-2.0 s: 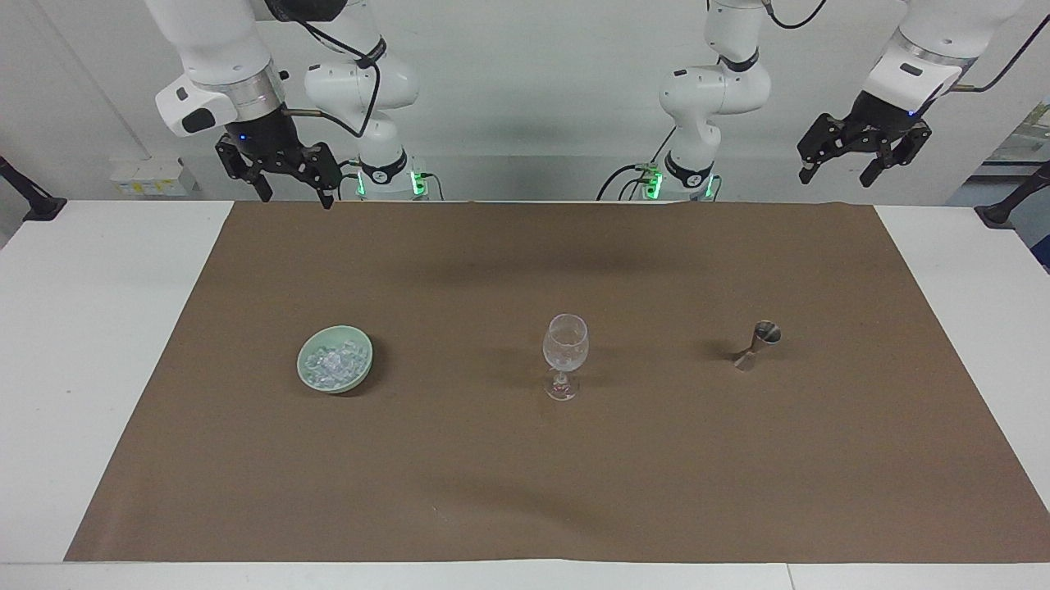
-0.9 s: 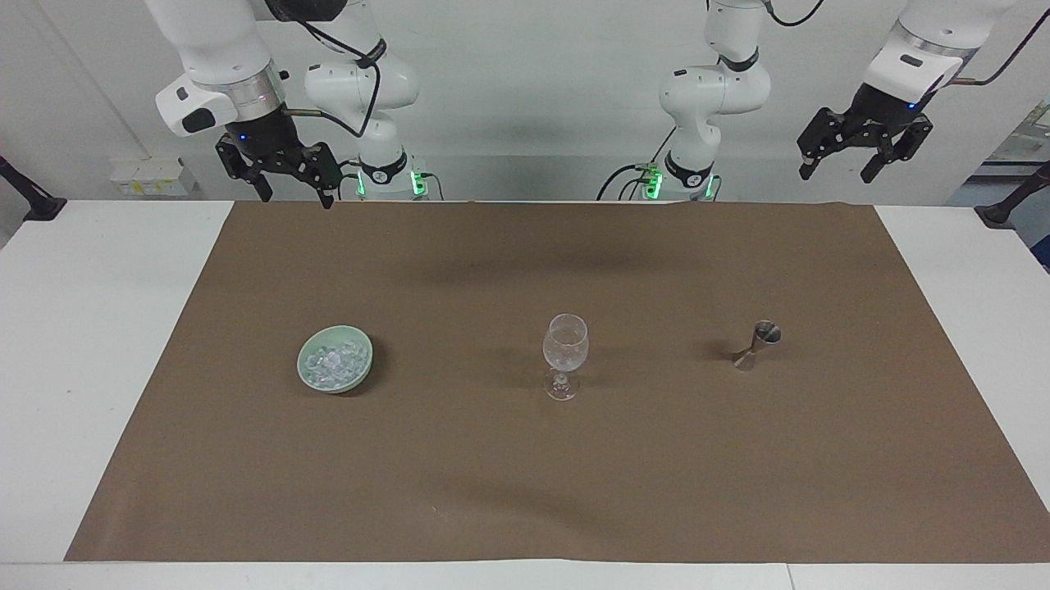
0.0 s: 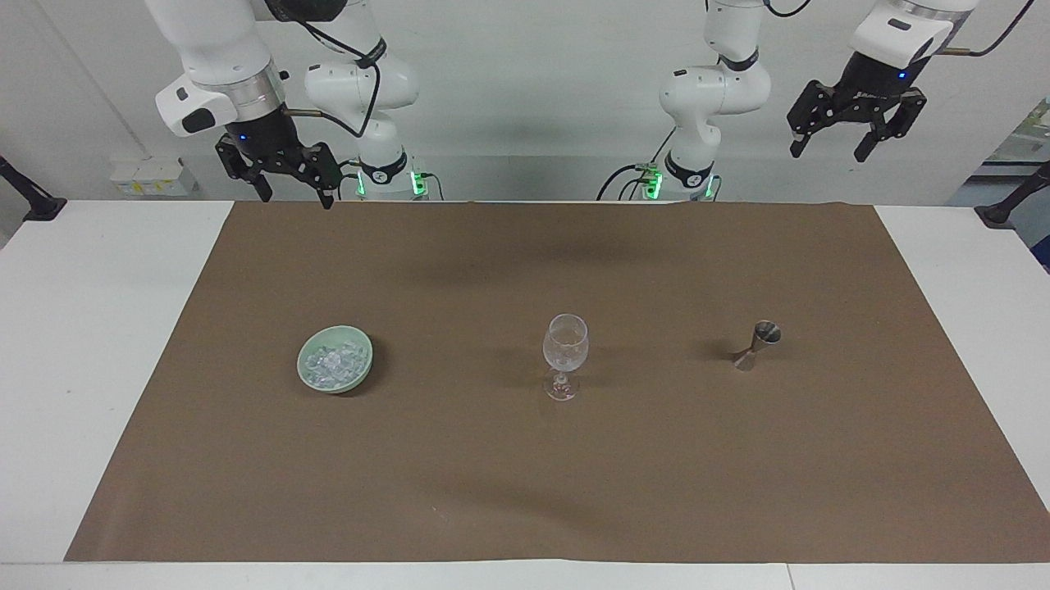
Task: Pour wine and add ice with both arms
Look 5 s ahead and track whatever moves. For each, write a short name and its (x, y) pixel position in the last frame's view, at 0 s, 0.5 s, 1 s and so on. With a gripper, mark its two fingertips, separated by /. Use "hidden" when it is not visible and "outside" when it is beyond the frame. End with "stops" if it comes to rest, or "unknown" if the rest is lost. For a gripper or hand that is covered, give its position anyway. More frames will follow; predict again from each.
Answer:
robot's left gripper: (796, 155)/(856, 158) (799, 148)/(858, 151) (790, 166)/(846, 169) (791, 166)/(848, 169) (793, 175)/(850, 178) (795, 193)/(851, 196) (810, 234)/(857, 228) (821, 269)/(848, 250) (837, 302)/(841, 269) (823, 329)/(823, 291) (817, 355)/(809, 315)

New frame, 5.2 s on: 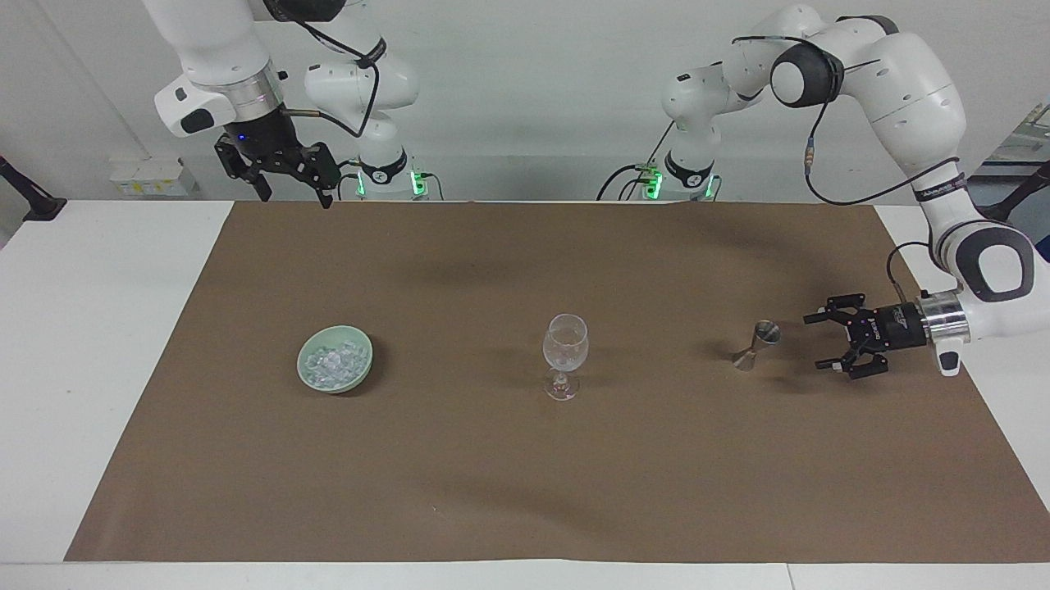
robot's left gripper: (816, 365)/(805, 323) (812, 377)/(796, 335) (810, 380)/(792, 338) (798, 380)/(781, 340) (775, 387)/(760, 346) (762, 390)/(749, 350) (757, 383)/(746, 343) (756, 380)/(746, 340) (758, 375)/(749, 336) (754, 371)/(746, 340) (751, 368)/(745, 343)

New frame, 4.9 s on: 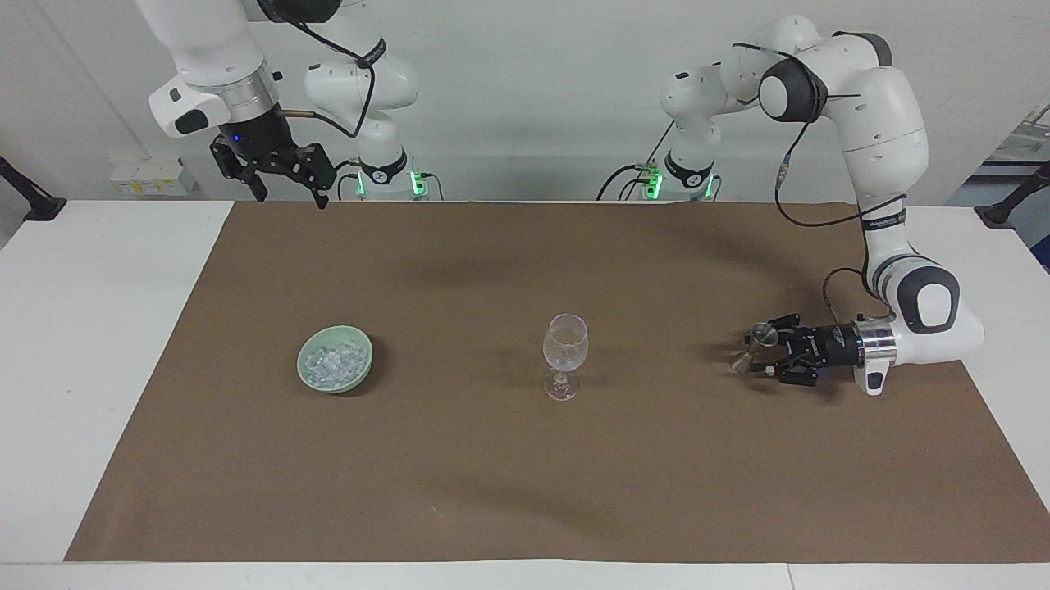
metal jigger: (753, 347) (753, 347) (755, 349) (755, 349) (755, 349) (757, 349) (755, 346) (739, 335) (707, 332) (674, 336) (649, 339)
robot's left gripper: (751, 368)/(745, 342) (749, 366)/(745, 345) (747, 361)/(744, 349) (746, 359)/(744, 350) (747, 359)/(745, 350) (750, 359)/(748, 350) (749, 357)/(748, 347) (730, 346)/(729, 336) (701, 343)/(700, 332) (663, 349)/(662, 337) (644, 353)/(643, 342)

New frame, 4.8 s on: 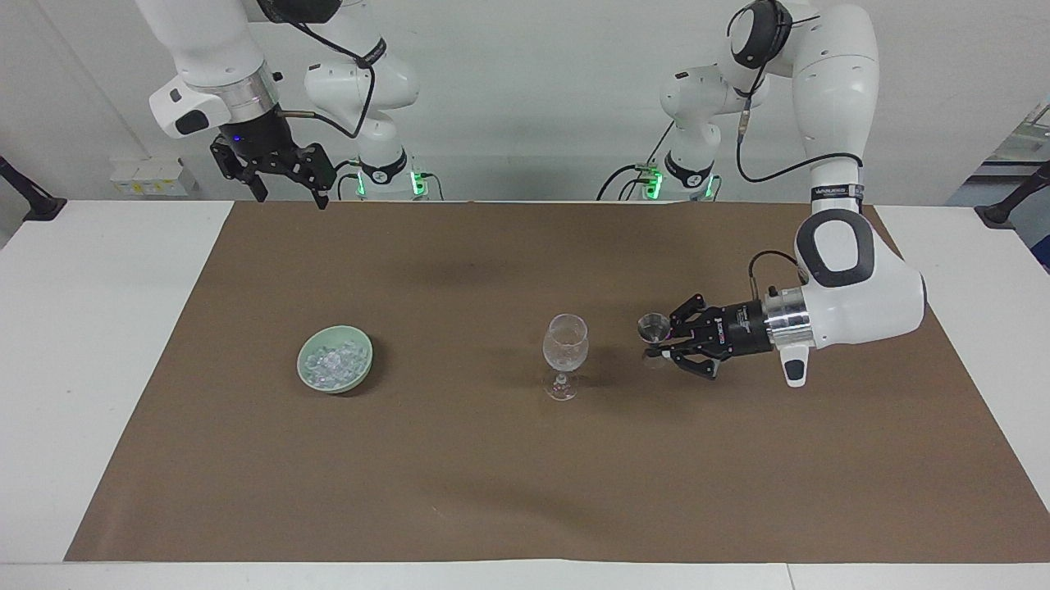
metal jigger: (655, 339) (637, 336) (620, 328) (612, 323) (603, 318) stops
robot's left gripper: (648, 353)/(647, 342) (629, 349)/(629, 337) (615, 342)/(615, 331) (608, 336)/(608, 325) (598, 329)/(598, 318) (594, 326)/(594, 315) (599, 327)/(599, 316) (596, 321)/(596, 310) (606, 321)/(605, 310) stops

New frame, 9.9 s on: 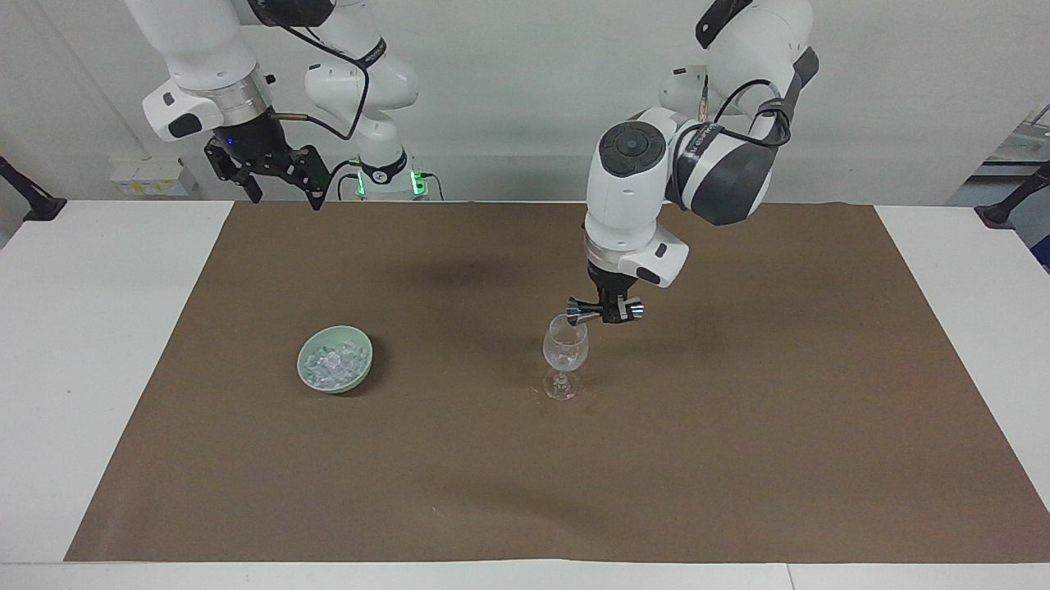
metal jigger: (605, 310) (604, 310) (602, 310) (600, 308) (597, 305) (602, 302) (650, 303) (698, 305) (744, 310) (768, 315) (764, 317)
robot's left gripper: (609, 320)/(605, 310) (608, 320)/(604, 310) (606, 319)/(603, 309) (605, 318)/(601, 308) (596, 312)/(594, 302) (608, 313)/(608, 302) (651, 317)/(652, 306) (708, 319)/(710, 308) (746, 325)/(747, 315) stops

